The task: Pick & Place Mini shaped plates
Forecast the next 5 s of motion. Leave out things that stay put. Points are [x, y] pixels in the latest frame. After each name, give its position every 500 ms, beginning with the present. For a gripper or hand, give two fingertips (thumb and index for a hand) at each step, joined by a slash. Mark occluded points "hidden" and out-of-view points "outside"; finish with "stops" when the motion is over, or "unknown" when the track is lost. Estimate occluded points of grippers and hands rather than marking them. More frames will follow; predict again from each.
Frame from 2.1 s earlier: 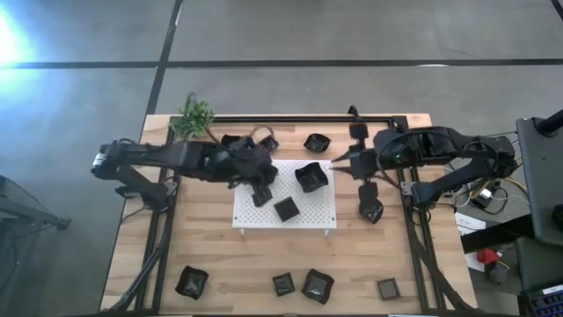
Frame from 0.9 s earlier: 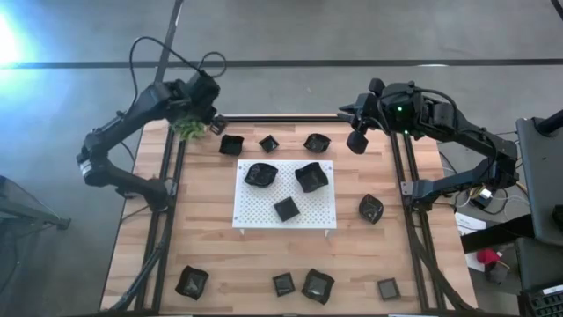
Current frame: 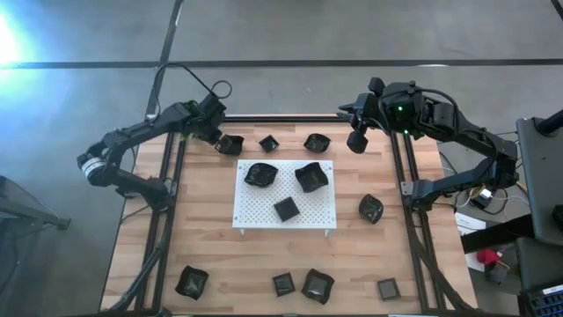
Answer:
black wavy square mini plate: [231, 145] [231, 145] [231, 145] [231, 145] [231, 145] [231, 145] [232, 146] [234, 144] [235, 135] [235, 120] [248, 115]
human hand: outside outside outside outside outside outside outside outside outside [45, 89]/[63, 84] [84, 23]/[100, 24]
robot's left gripper: [214, 134]/[216, 136] [215, 138]/[217, 140] [217, 141]/[219, 143] [218, 143]/[220, 144] [218, 145]/[220, 146] [219, 145]/[221, 146] [220, 148]/[222, 149] [222, 147]/[222, 147] [224, 135]/[224, 135] [221, 119]/[221, 119] [236, 113]/[236, 113]
robot's right gripper: [337, 114]/[339, 110] [337, 114]/[339, 110] [337, 114]/[338, 110] [337, 114]/[338, 110] [337, 114]/[338, 110] [337, 114]/[338, 109] [337, 114]/[338, 109] [337, 114]/[338, 109] [337, 114]/[338, 109] [337, 114]/[338, 110] [327, 118]/[328, 113]

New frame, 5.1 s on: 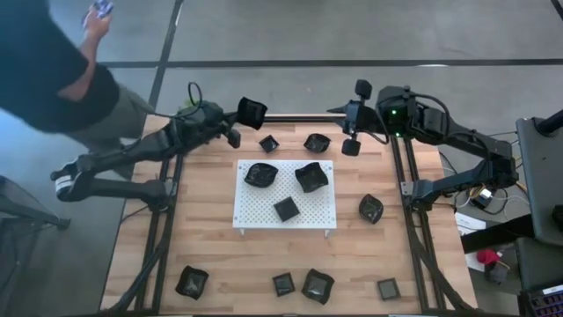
black wavy square mini plate: [251, 114] [266, 118] [282, 122] [290, 125] [292, 126] [296, 126] [306, 124] [309, 134] [311, 148] [312, 161] [311, 167]
robot's left gripper: [239, 113]/[239, 113] [263, 120]/[263, 120] [275, 120]/[275, 120] [277, 121]/[277, 121] [279, 125]/[279, 125] [279, 126]/[281, 127] [271, 120]/[275, 124] [259, 116]/[263, 121] [258, 120]/[261, 125] stops
robot's right gripper: [326, 117]/[327, 113] [323, 124]/[323, 119] [306, 126]/[307, 118] [303, 124]/[303, 118] [302, 121]/[303, 118] [303, 119]/[303, 119] [313, 113]/[313, 113] [330, 121]/[330, 121] [327, 152]/[327, 152] [327, 162]/[327, 162] [323, 168]/[323, 168]

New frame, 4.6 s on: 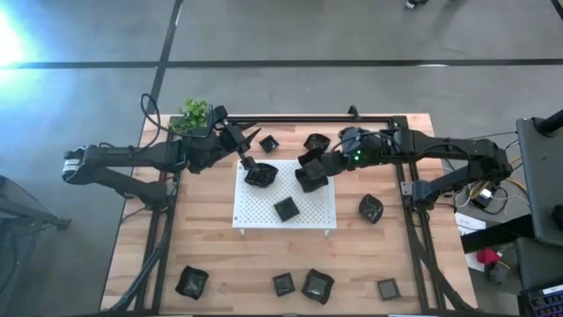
black wavy square mini plate: [312, 164] [311, 168] [310, 171] [310, 172] [310, 175] stops
robot's left gripper: [257, 123]/[260, 128] [257, 123]/[260, 128] [257, 123]/[260, 128] [257, 124]/[260, 129] [257, 124]/[260, 128] [254, 128]/[257, 133] [243, 148]/[244, 153] stops
robot's right gripper: [327, 162]/[327, 162] [323, 169]/[323, 169] [323, 170]/[323, 170] [322, 170]/[324, 170] [319, 166]/[323, 165] [321, 158]/[323, 156] [321, 149]/[321, 148] [348, 161]/[348, 161] [376, 182]/[376, 182] [380, 196]/[380, 196] [377, 201]/[382, 199]

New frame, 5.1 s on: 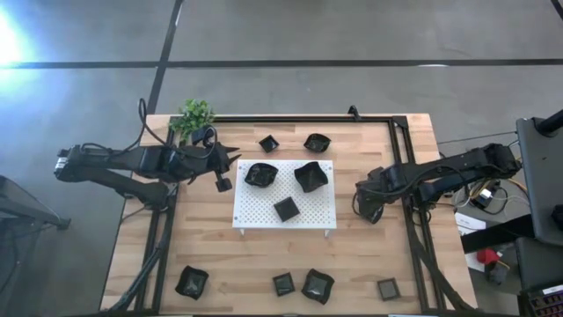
black leaf-shaped mini plate: [371, 209] [371, 209] [371, 209] [371, 209] [369, 210] [365, 210] [364, 199] [366, 176] [351, 155] [332, 134] [315, 124]
robot's left gripper: [239, 148]/[240, 153] [239, 149]/[241, 154] [239, 149]/[241, 154] [239, 150]/[241, 154] [240, 151]/[241, 156] [240, 152]/[242, 157] [240, 152]/[241, 157] [240, 152]/[242, 157] [242, 151]/[243, 156] [260, 145]/[262, 150] [282, 139]/[284, 144]
robot's right gripper: [378, 201]/[384, 199] [373, 201]/[379, 199] [373, 198]/[378, 196] [369, 202]/[375, 199] [366, 202]/[371, 199] [367, 200]/[368, 200] [367, 191]/[367, 191] [377, 165]/[377, 165] [371, 132]/[371, 132] [339, 119]/[339, 119] [320, 115]/[320, 115]

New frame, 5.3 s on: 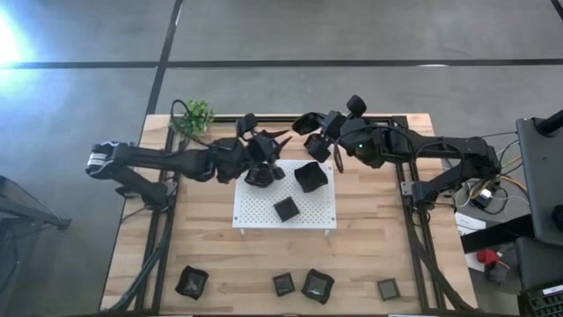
black leaf-shaped mini plate: [307, 123] [305, 126] [304, 125] [303, 125] [303, 125] [300, 128] [292, 135] [277, 150] [262, 165] [262, 169] [263, 174]
robot's left gripper: [288, 131]/[291, 136] [291, 125]/[294, 129] [289, 123]/[292, 128] [288, 120]/[291, 124] [291, 121]/[294, 125] [291, 121]/[291, 121] [288, 125]/[288, 125] [263, 138]/[263, 138] [256, 155]/[256, 155] [257, 163]/[257, 163] [257, 165]/[257, 165]
robot's right gripper: [317, 115]/[317, 115] [314, 118]/[314, 118] [313, 116]/[313, 116] [312, 117]/[312, 116] [312, 116]/[312, 116] [312, 117]/[312, 117] [308, 127]/[311, 121] [314, 132]/[318, 125] stops

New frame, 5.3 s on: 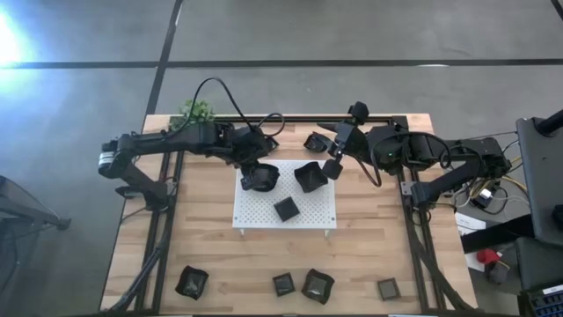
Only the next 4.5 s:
robot's left gripper: [258, 164]/[258, 166] [258, 162]/[259, 165] [249, 160]/[249, 160] [231, 201]/[231, 201] [212, 231]/[212, 231] [204, 254]/[204, 254] [202, 261]/[202, 261] [205, 262]/[204, 264] [204, 265]/[202, 270] [202, 271]/[200, 275]
robot's right gripper: [314, 132]/[318, 126] [314, 132]/[317, 126] [317, 128]/[317, 127] [318, 128]/[318, 127] [317, 128]/[317, 128] [314, 135]/[314, 135] [312, 170]/[312, 170] [313, 176]/[313, 176] stops

